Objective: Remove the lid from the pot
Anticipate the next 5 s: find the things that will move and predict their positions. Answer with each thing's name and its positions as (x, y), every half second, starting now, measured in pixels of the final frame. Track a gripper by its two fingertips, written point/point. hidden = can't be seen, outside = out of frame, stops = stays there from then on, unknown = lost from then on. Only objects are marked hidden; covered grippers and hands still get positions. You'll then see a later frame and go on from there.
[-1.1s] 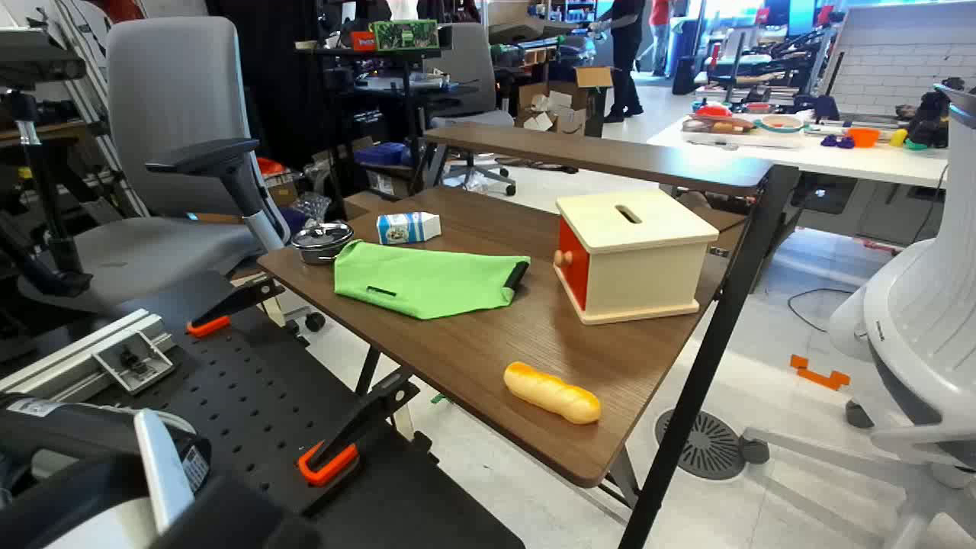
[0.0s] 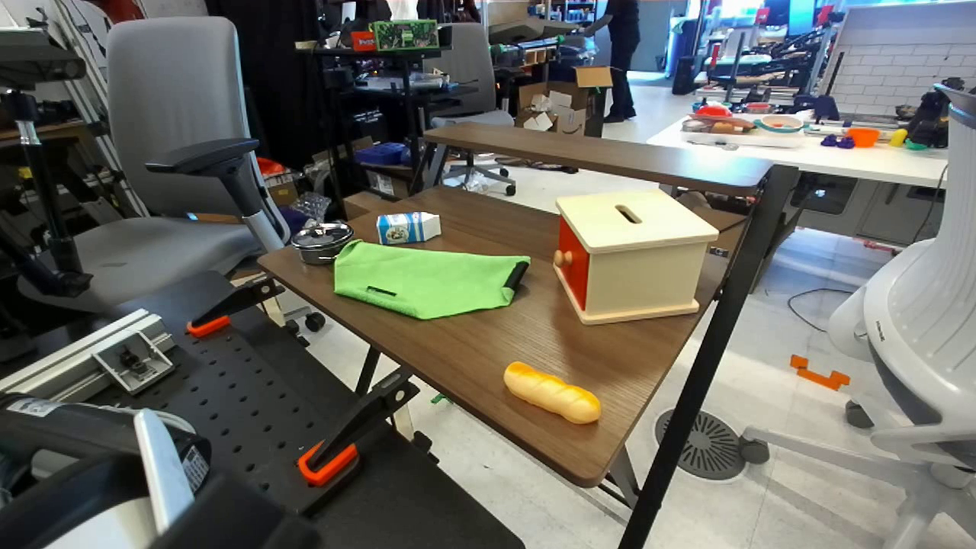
gripper: outside outside (149, 31)/(172, 57) (203, 75)/(217, 86) (249, 115)/(252, 109) (275, 152)/(277, 139) (287, 198)/(289, 180) (291, 223)/(294, 203) (296, 232)/(299, 212) (306, 232)/(309, 212) (317, 238)/(320, 219)

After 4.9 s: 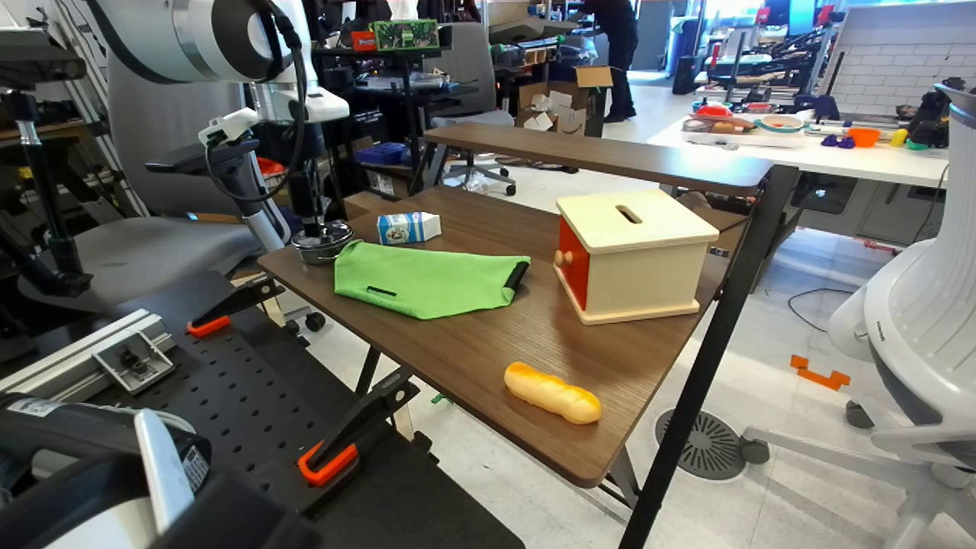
silver pot lid: (322, 235) (322, 235) (322, 234) (327, 228) (353, 210) (382, 193) (396, 190) (400, 195) (403, 204) stops
gripper: (314, 234)/(317, 215) (322, 239)/(324, 228) (323, 234)/(323, 230) (328, 228)/(328, 224) (351, 212)/(351, 208) (384, 193)/(382, 189) (399, 189)/(397, 186) (402, 195)/(399, 192) (403, 206)/(401, 203) (409, 209)/(406, 206) (417, 198)/(409, 188)

